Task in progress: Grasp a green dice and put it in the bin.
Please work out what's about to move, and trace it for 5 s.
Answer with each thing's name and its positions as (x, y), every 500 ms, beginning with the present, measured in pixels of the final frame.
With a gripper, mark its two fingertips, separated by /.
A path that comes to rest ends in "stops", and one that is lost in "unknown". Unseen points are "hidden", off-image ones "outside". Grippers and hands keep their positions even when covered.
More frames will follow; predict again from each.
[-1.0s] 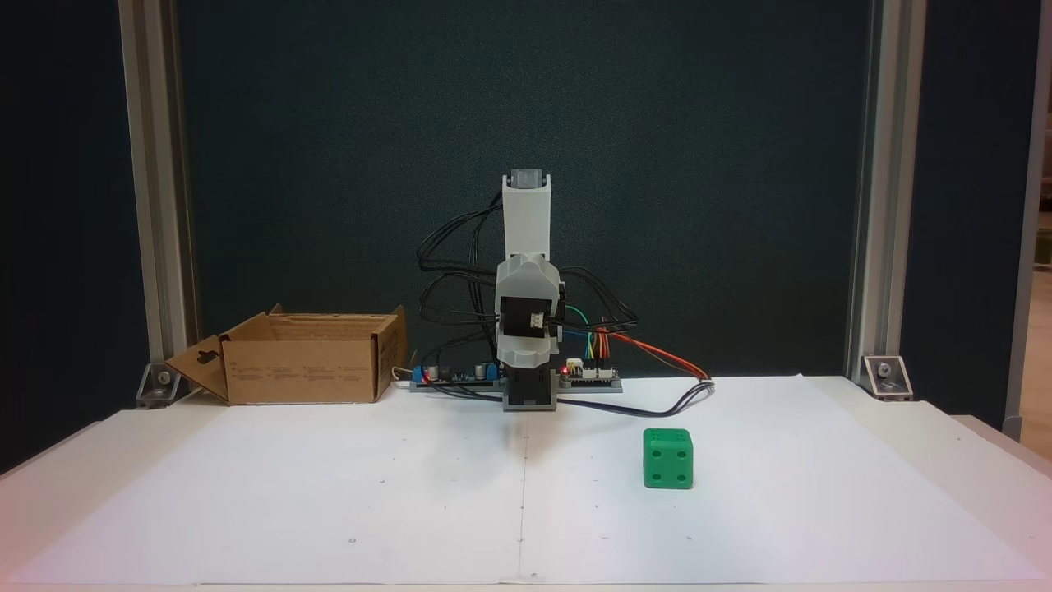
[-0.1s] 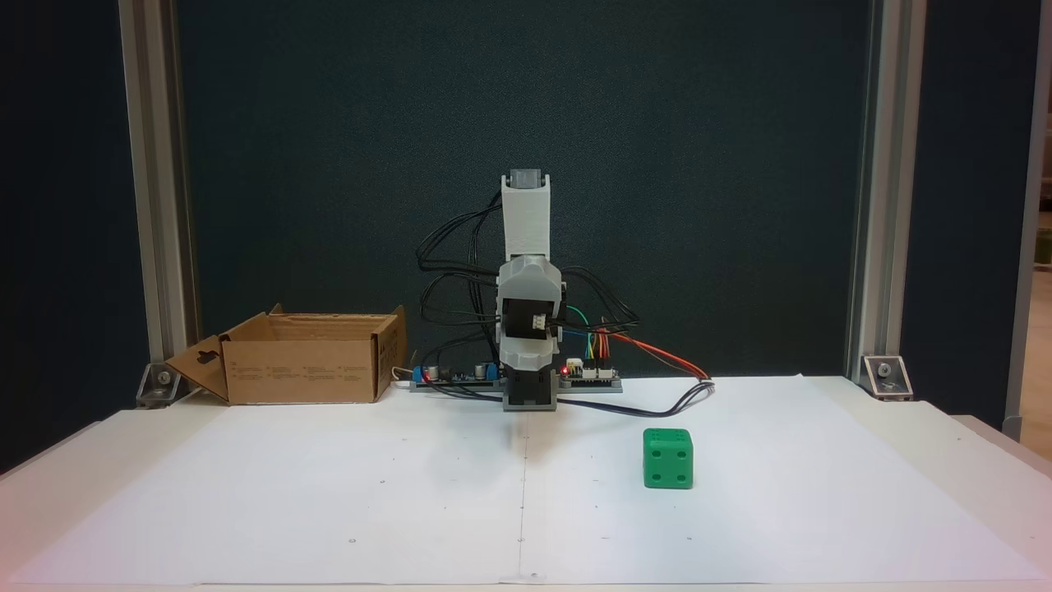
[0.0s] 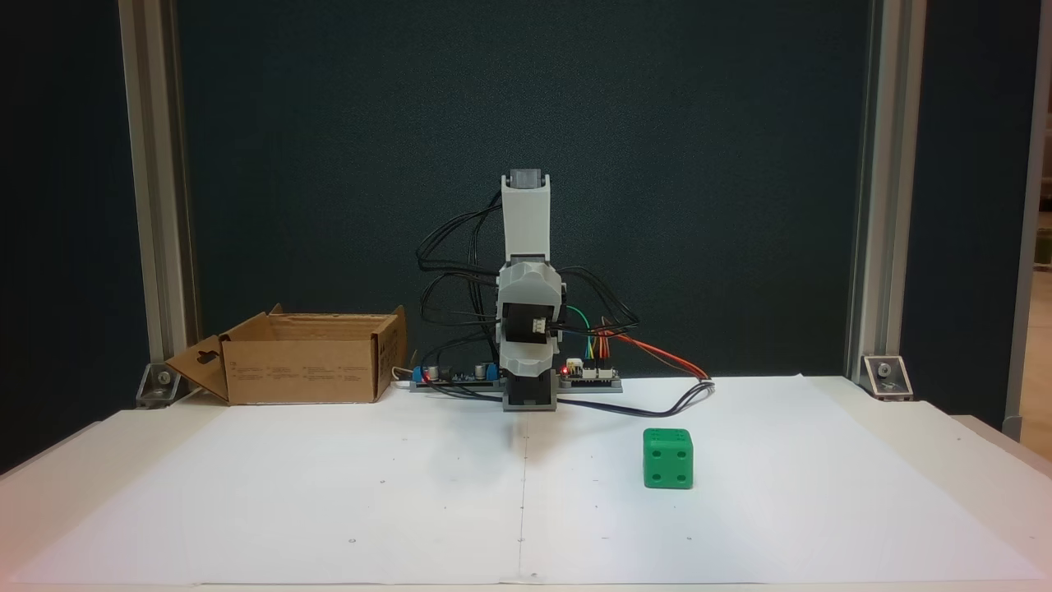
gripper: (542, 292)/(537, 361) (542, 292)/(537, 361) (548, 206)/(548, 281) (599, 291)/(601, 321) (589, 365)/(597, 350) (657, 403)/(653, 388) (670, 418)/(665, 399) (679, 434)/(671, 411) (676, 459)/(669, 433) (675, 484)/(668, 455) (677, 496)/(670, 467)

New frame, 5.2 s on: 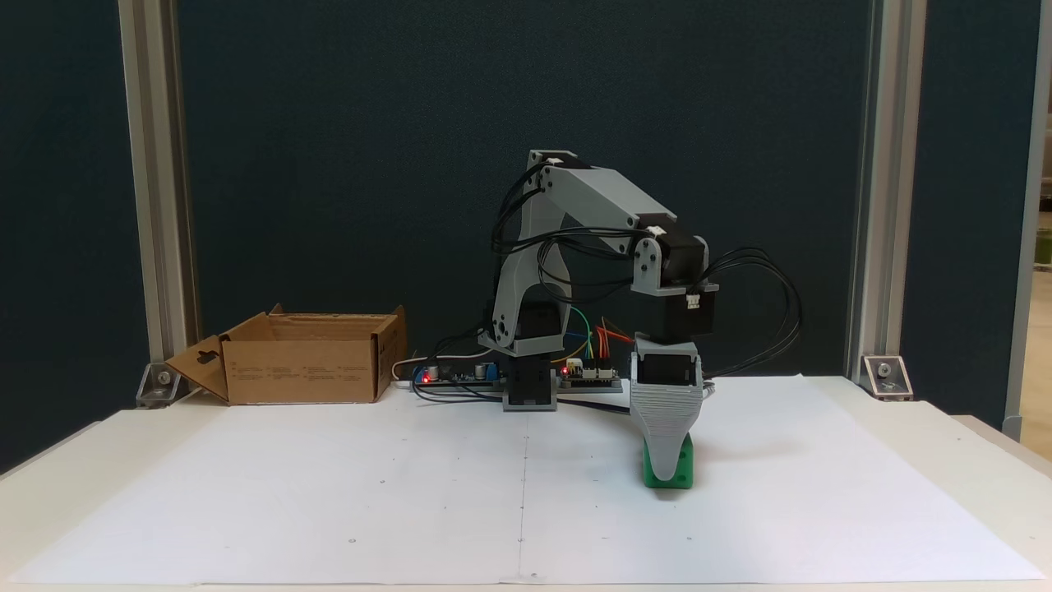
green dice: (667, 459) (667, 459) (664, 419) (661, 370) (552, 298) (373, 211) hidden hidden hidden hidden hidden
gripper: (676, 498)/(670, 468) (674, 504)/(669, 475) (669, 506)/(667, 481) (659, 493)/(661, 479) (594, 298)/(608, 300) (331, 217)/(362, 233) (287, 293)/(312, 299) (266, 308)/(317, 316) (248, 143)/(305, 195) (513, 358)/(524, 386) (512, 344)/(522, 394)

